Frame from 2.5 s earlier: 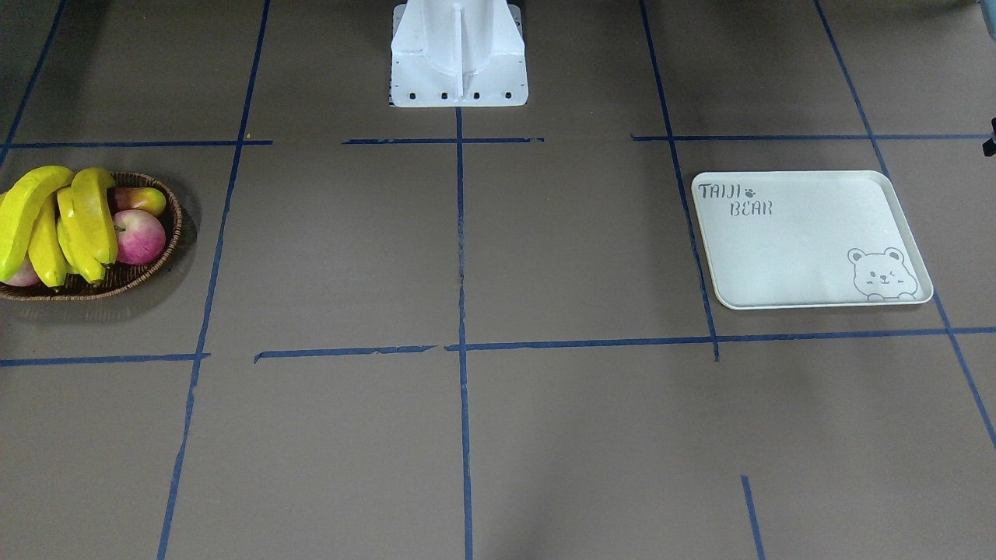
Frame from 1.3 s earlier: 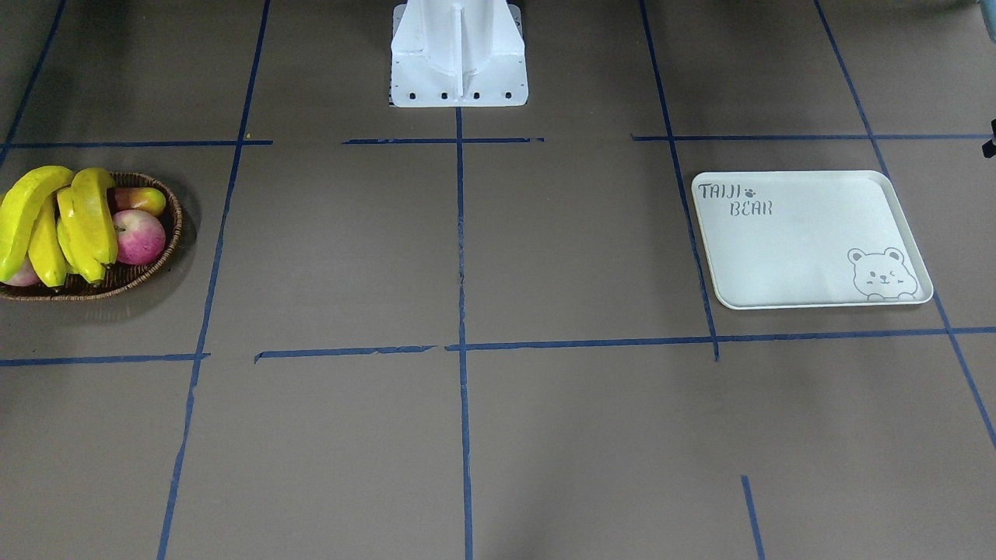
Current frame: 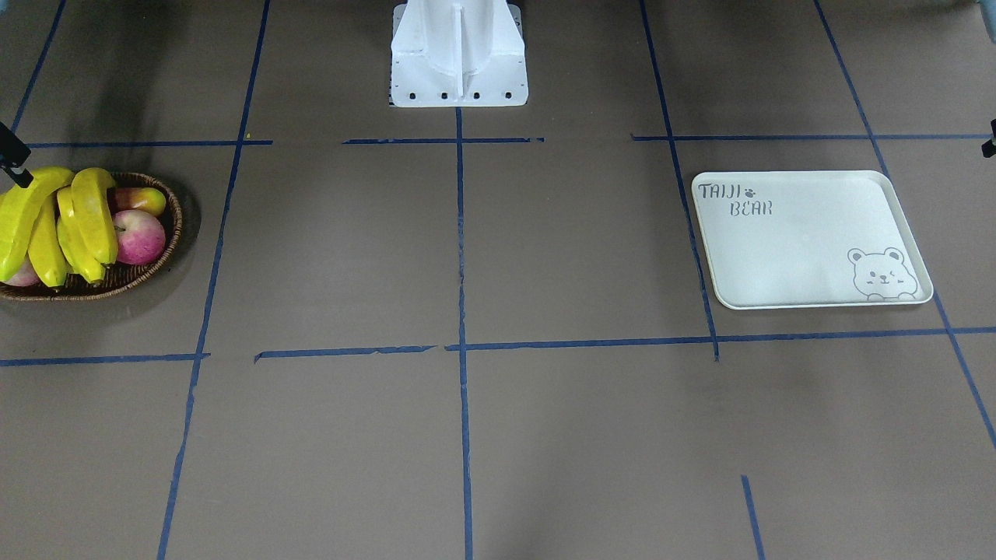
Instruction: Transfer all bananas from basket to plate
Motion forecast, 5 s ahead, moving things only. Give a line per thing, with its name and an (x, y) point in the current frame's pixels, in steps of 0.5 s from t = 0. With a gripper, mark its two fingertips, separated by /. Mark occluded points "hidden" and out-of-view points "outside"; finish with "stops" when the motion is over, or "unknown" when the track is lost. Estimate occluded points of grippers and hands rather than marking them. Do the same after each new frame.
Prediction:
yellow banana: (22, 218) (19, 219) (17, 220) (14, 221) (10, 226) (6, 231) (51, 244) (173, 263) (279, 271) (386, 278) (460, 249)
robot's left gripper: outside/(986, 153) outside/(986, 153) outside/(986, 154) outside/(985, 154) outside/(985, 153) outside/(981, 160) outside/(973, 196) (905, 243)/(850, 239) (717, 242)/(669, 242) (640, 240)/(594, 240) (588, 244)/(547, 251)
robot's right gripper: (33, 187)/outside (47, 199)/outside (46, 203)/(9, 202) (35, 201)/(11, 201) outside outside (81, 231)/(57, 242) (211, 241)/(190, 252) (342, 260)/(323, 271) (447, 233)/(429, 245) (496, 212)/(479, 225)

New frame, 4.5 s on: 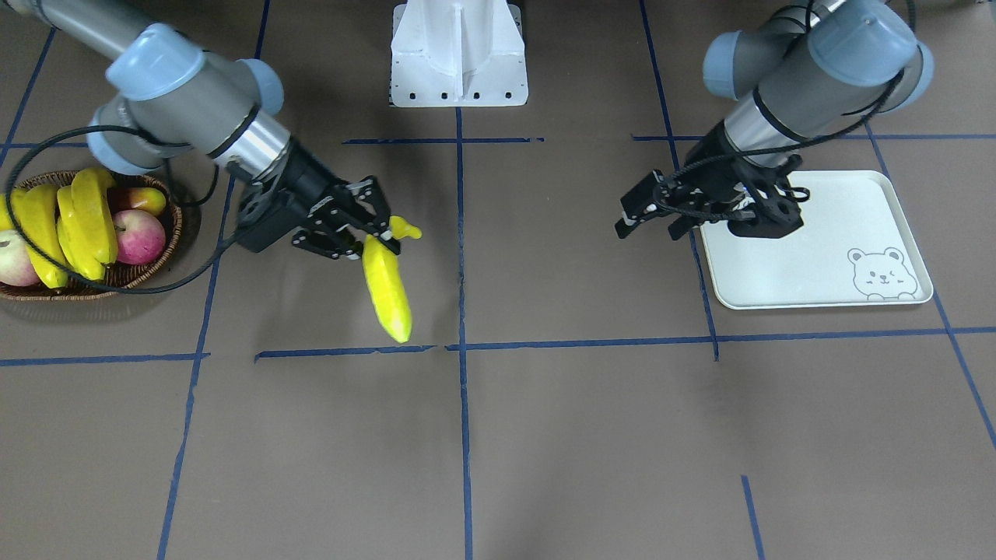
yellow banana: (386, 278) (460, 249) (495, 234) (502, 232) (505, 232) (509, 233) (523, 235) (637, 249) (720, 252) (789, 250) (858, 248)
robot's left gripper: (640, 240)/(594, 240) (588, 244)/(547, 251) (534, 233)/(491, 237) (520, 239)/(480, 244) (510, 247)/(480, 251) (502, 251)/(485, 253) (531, 265)/(517, 269) (668, 281)/(656, 287) (813, 273)/(803, 278) (876, 259)/(866, 266) (901, 261)/(888, 269)
robot's right gripper: (447, 233)/(429, 245) (496, 212)/(479, 225) (508, 205)/(490, 218) (511, 201)/(493, 214) (512, 199)/(494, 212) (514, 197)/(495, 211) (509, 190)/(462, 226) (448, 233)/(395, 258) (323, 271)/(266, 288) (225, 274)/(161, 291) (207, 270)/(141, 286)

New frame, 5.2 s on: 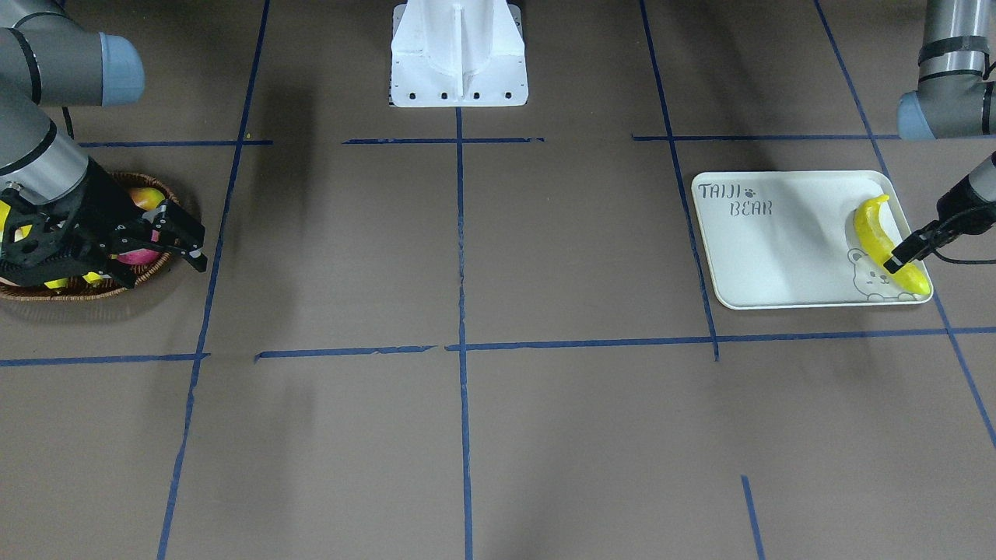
yellow banana: (93, 213) (93, 213) (93, 213) (93, 213) (92, 209) (90, 202) (88, 196) (174, 201) (281, 209) (388, 217) (454, 221)
robot's left gripper: (910, 259)/(888, 270) (931, 256)/(896, 267) (925, 261)/(891, 269) (924, 262)/(889, 270) (924, 262)/(890, 271) (924, 262)/(890, 271) (923, 263)/(889, 271) (918, 268)/(883, 270) (886, 286)/(851, 280) (764, 291)/(732, 284) (650, 272)/(616, 265)
robot's right gripper: (202, 267)/(136, 283) (150, 230)/(82, 244) (107, 181)/(37, 193) (125, 172)/(63, 183) (122, 184)/(73, 192) (111, 191)/(86, 195) (109, 172)/(84, 177) (145, 168)/(120, 176) (268, 184)/(245, 192) (406, 183)/(383, 192) (488, 191)/(465, 202)

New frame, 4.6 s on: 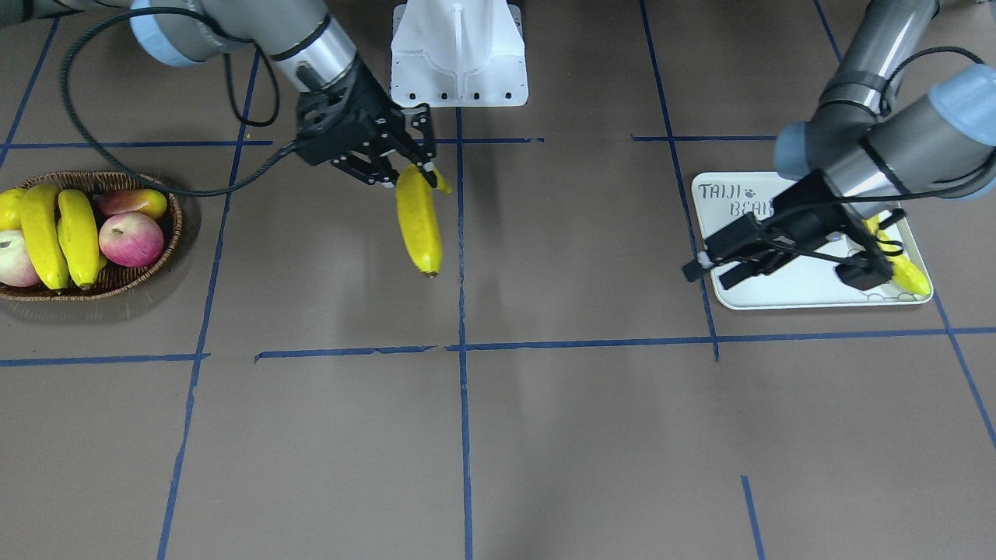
yellow banana: (419, 219) (468, 222) (517, 225) (530, 226) (533, 226) (578, 240) (658, 247) (758, 251) (845, 255) stops
robot's left gripper: (724, 286)/(691, 278) (623, 267)/(588, 259) (542, 246)/(501, 232) (527, 244)/(496, 235) (523, 249)/(508, 245) (549, 259)/(535, 257) (679, 288)/(670, 291) (791, 280)/(781, 284) (851, 277)/(839, 281) (893, 261)/(868, 270) (892, 269)/(863, 269)
robot's right gripper: (433, 184)/(410, 194) (506, 193)/(483, 204) (537, 191)/(514, 202) (539, 190)/(516, 201) (542, 185)/(513, 199) (549, 172)/(491, 200) (484, 214)/(427, 235) (431, 249)/(371, 262) (424, 253)/(365, 265) (412, 257)/(352, 267) (314, 236)/(250, 249)

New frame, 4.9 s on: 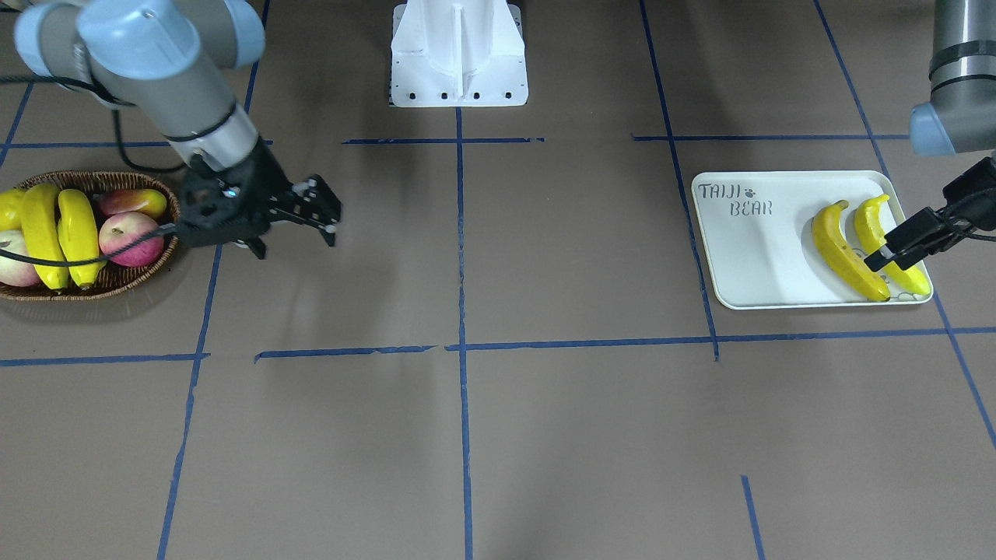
yellow banana: (44, 236) (44, 236) (44, 236) (44, 236) (44, 236) (44, 236) (44, 236) (41, 236) (37, 236) (25, 230) (12, 225)
robot's left gripper: (897, 265)/(869, 267) (825, 280)/(794, 278) (793, 278)/(761, 276) (790, 277)/(758, 275) (790, 277)/(758, 275) (790, 276)/(758, 274) (790, 276)/(758, 274) (791, 276)/(759, 274) (788, 276)/(756, 274) (785, 276)/(752, 274) (773, 278)/(740, 274)
robot's right gripper: (335, 245)/(272, 257) (207, 205)/(139, 218) (117, 189)/(51, 206) (60, 193)/outside (50, 207)/outside (46, 208)/outside (58, 207)/(11, 221) (53, 211)/(25, 219) (48, 207)/(26, 214) (8, 178)/outside (49, 190)/(22, 199)

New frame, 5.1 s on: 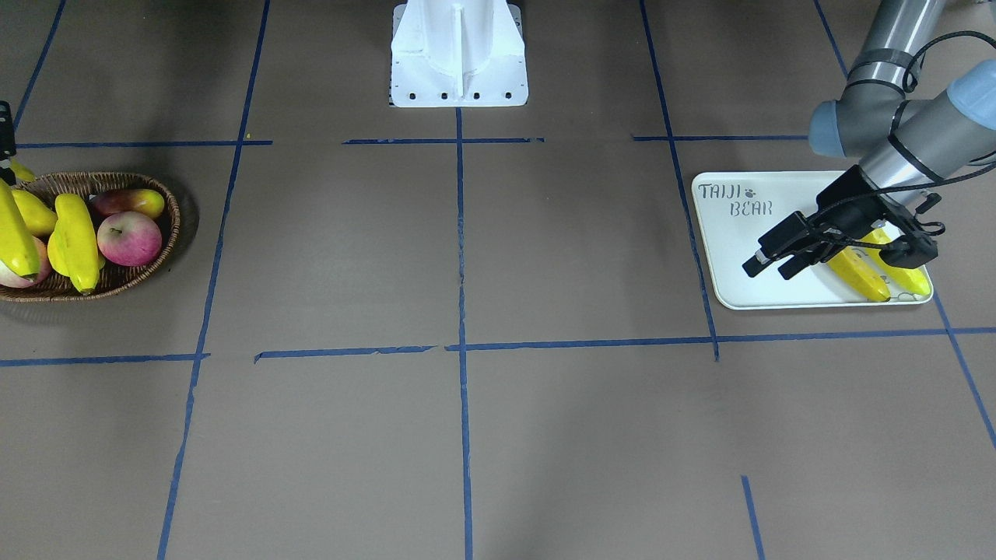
yellow banana: (11, 224) (165, 223) (320, 222) (474, 221) (499, 216) (510, 210) (535, 213) (583, 230) (630, 246) (725, 248) (783, 247)
robot's left gripper: (770, 278)/(737, 274) (722, 280)/(687, 270) (660, 276)/(625, 266) (594, 268)/(557, 257) (543, 244)/(503, 231) (522, 228)/(484, 216) (508, 230)/(495, 227) (530, 243)/(518, 241) (615, 270)/(605, 271) (725, 278)/(717, 282) (801, 265)/(793, 269)
robot's right gripper: (66, 193)/(39, 202) (266, 207)/(243, 214) (419, 219)/(398, 227) (492, 190)/(472, 199) (519, 173)/(499, 183) (522, 172)/(502, 182) (523, 171)/(502, 182) (533, 153)/(475, 183) (465, 198)/(406, 218) (371, 246)/(310, 259) (270, 257)/(204, 271)

